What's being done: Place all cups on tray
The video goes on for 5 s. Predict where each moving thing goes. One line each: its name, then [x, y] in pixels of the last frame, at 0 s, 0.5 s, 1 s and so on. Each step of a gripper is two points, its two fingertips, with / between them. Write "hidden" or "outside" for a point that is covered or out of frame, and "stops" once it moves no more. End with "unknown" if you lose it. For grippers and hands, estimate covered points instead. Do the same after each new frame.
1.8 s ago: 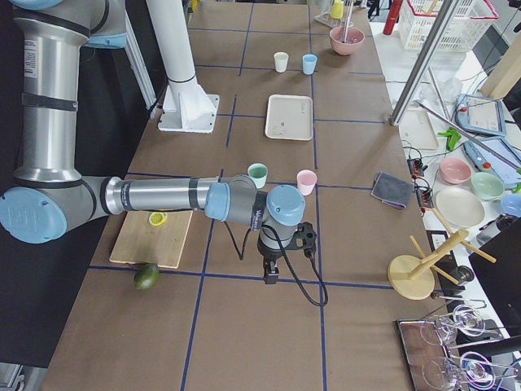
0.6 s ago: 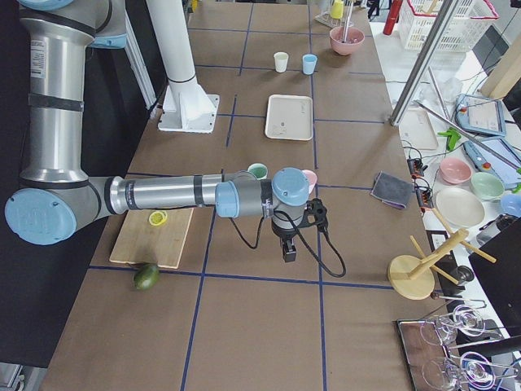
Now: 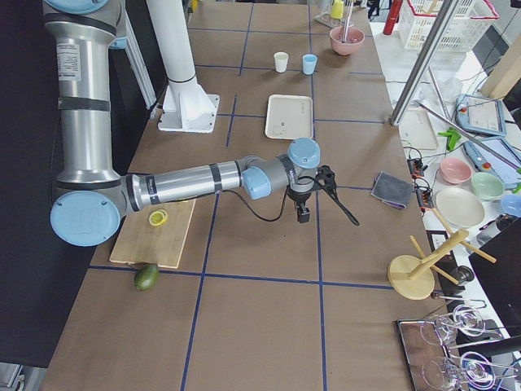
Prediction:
pink cup: hidden hidden [306, 180] [307, 177] [307, 173] [307, 151] [306, 128] [302, 125] stops
robot's left gripper: outside outside outside outside outside outside outside outside outside outside/[297, 0] [303, 2]/[301, 9]
robot's right gripper: [293, 196]/[301, 219] [302, 176]/[307, 195] [306, 176]/[311, 194] [302, 181]/[307, 198] [308, 181]/[309, 183] [309, 159]/[309, 160] [302, 132]/[302, 133] [300, 129]/[300, 130] [300, 131]/[300, 134] [309, 122]/[306, 136] [316, 143]/[317, 161]

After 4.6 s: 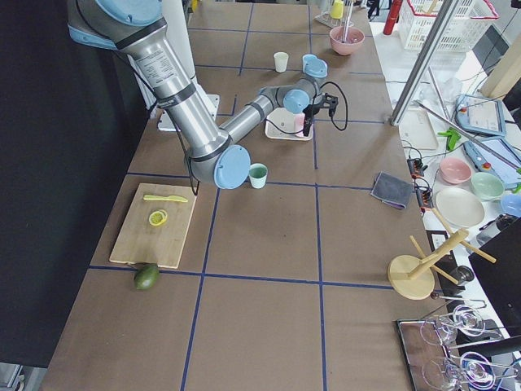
cream cup: [281, 62] [281, 62] [281, 62] [281, 62] [281, 62] [281, 62] [282, 72] [283, 83] [282, 90] [279, 94] [279, 94]
robot's left gripper: outside/[298, 1] [303, 4]/[302, 11] [298, 21]/[298, 27] [286, 41]/[287, 49] [280, 49]/[280, 58] [278, 55]/[279, 60] [282, 60]/[282, 60] [283, 73]/[283, 74] [279, 88]/[279, 88] [275, 87]/[277, 91] [274, 65]/[278, 74]
robot's right gripper: [310, 123]/[308, 139] [316, 150]/[318, 169] [305, 192]/[313, 213] [293, 209]/[303, 231] [292, 210]/[302, 232] [292, 210]/[302, 232] [292, 211]/[301, 232] [291, 211]/[301, 233] [291, 211]/[301, 233] [291, 211]/[301, 233] [294, 204]/[302, 226]

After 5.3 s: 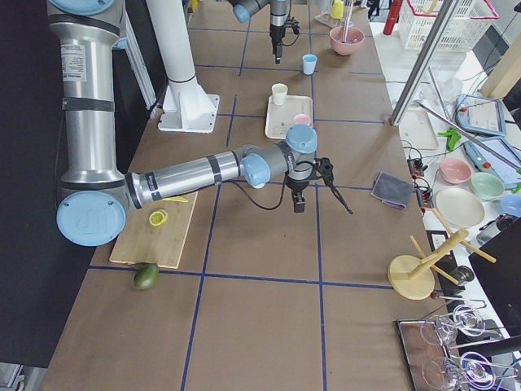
green cup: hidden hidden [257, 175] [257, 175] [258, 173] [260, 167] [262, 160] [268, 142] [275, 125] stops
robot's right gripper: [293, 188]/[297, 210] [278, 166]/[278, 187] [265, 166]/[264, 185] [257, 171]/[256, 189] [254, 175]/[254, 188] [256, 176]/[256, 185] [262, 163]/[262, 164] [267, 132]/[267, 133] [272, 121]/[272, 121] [274, 123]/[272, 127] [281, 119]/[275, 129]

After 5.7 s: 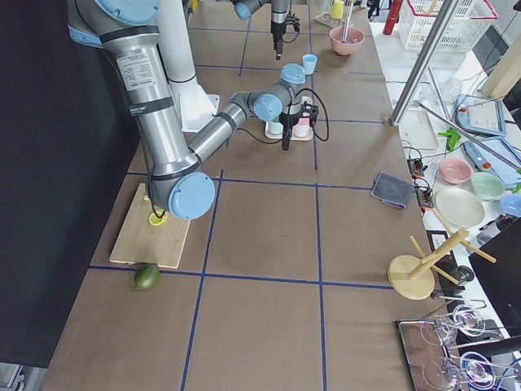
robot's left gripper: [277, 48]/[279, 57] [289, 34]/[289, 44] [299, 27]/[299, 36] [303, 39]/[304, 47] [303, 48]/[307, 55] [305, 52]/[309, 58] [306, 55]/[310, 61] [306, 60]/[308, 63] [305, 61]/[307, 64] [308, 62]/[308, 63] [307, 73]/[308, 74]
robot's right gripper: [289, 140]/[287, 156] [289, 182]/[294, 203] [280, 223]/[290, 247] [279, 228]/[288, 253] stops

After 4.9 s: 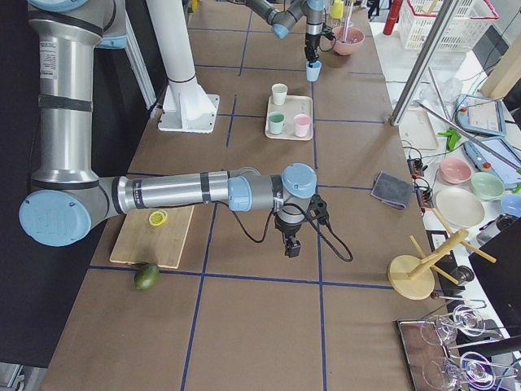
blue cup: [313, 71] [308, 81] [303, 90] [299, 98] stops
robot's left gripper: [309, 69]/[309, 69] [301, 86]/[301, 87] [295, 94]/[296, 95] [293, 90]/[297, 95] [295, 59]/[299, 68] [301, 28]/[300, 36] [299, 4]/[295, 11] [288, 1]/[286, 8] stops
robot's right gripper: [278, 228]/[288, 253] [278, 228]/[288, 253] [278, 228]/[287, 253] [278, 228]/[287, 253] [280, 231]/[288, 257] [277, 243]/[280, 270] stops

